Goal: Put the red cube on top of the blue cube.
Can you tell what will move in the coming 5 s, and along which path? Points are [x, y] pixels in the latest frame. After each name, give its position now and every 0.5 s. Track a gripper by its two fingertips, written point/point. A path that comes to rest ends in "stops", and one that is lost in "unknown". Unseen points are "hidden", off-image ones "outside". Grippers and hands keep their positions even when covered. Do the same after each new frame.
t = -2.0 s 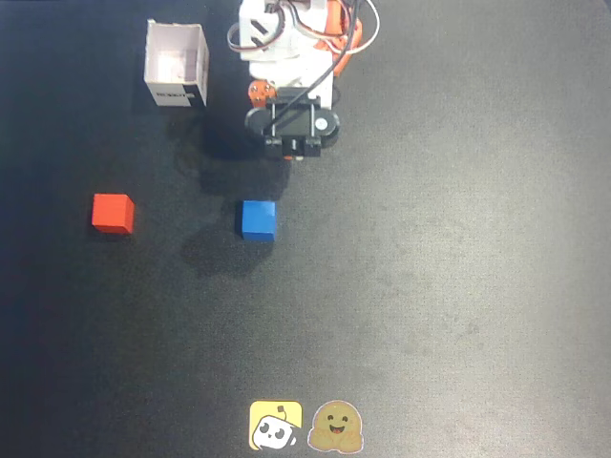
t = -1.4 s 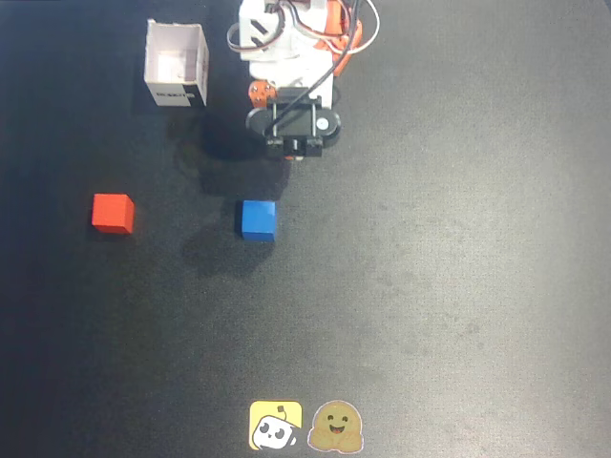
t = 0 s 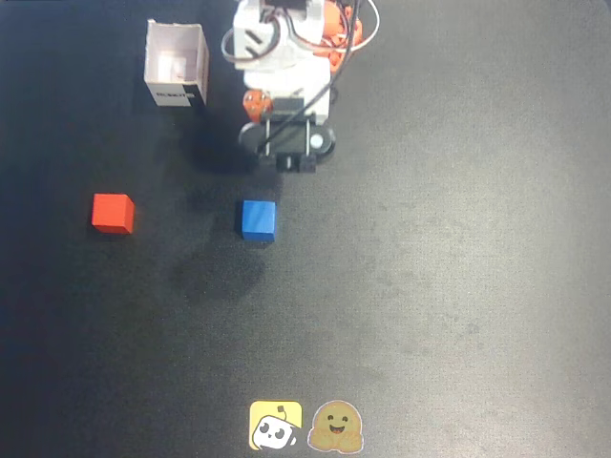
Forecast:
red cube: [113, 214] [113, 214] [113, 214] [113, 214] [113, 214] [113, 214] [113, 214] [113, 214] [113, 214] [115, 211] [122, 205]
gripper: [291, 162]/[290, 162] [282, 178]/[244, 173] [218, 184]/[173, 169] [154, 187]/[113, 166] [118, 199]/[72, 188] [123, 213]/[76, 206] [132, 227]/[84, 221] [134, 227]/[89, 222] [134, 220]/[98, 215] [139, 215]/[115, 211] [138, 214]/[113, 208]

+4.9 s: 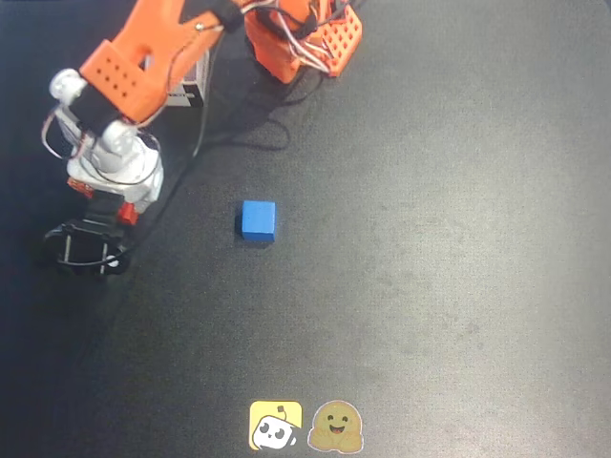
red cube: [118, 204] [138, 210] [176, 206] [213, 203] [250, 199] [254, 200] [253, 199] [251, 200] [251, 203] [253, 206] [254, 208]
gripper: [137, 211]/[112, 205] [156, 225]/[130, 220] [210, 234]/[183, 230] [255, 223]/[229, 219] [274, 220]/[248, 216] [277, 216]/[252, 212] [272, 212]/[248, 207] [270, 213]/[244, 207] [270, 214]/[243, 207] [272, 217]/[235, 207] [267, 228]/[228, 218]

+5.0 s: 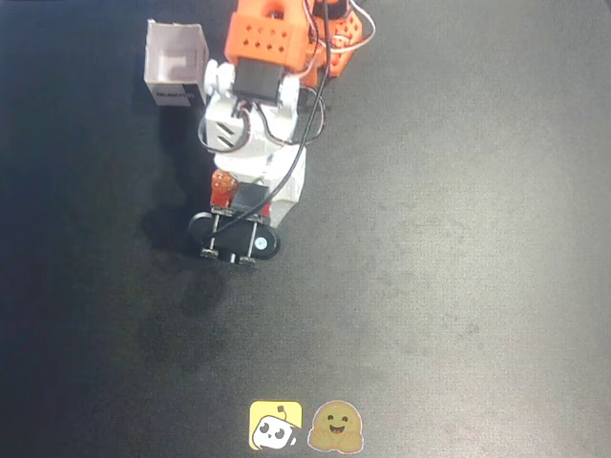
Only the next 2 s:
gripper: [267, 228]/[228, 218] [264, 215]/[227, 207] [272, 174]/[272, 174] [283, 152]/[283, 152] [287, 165]/[287, 165]

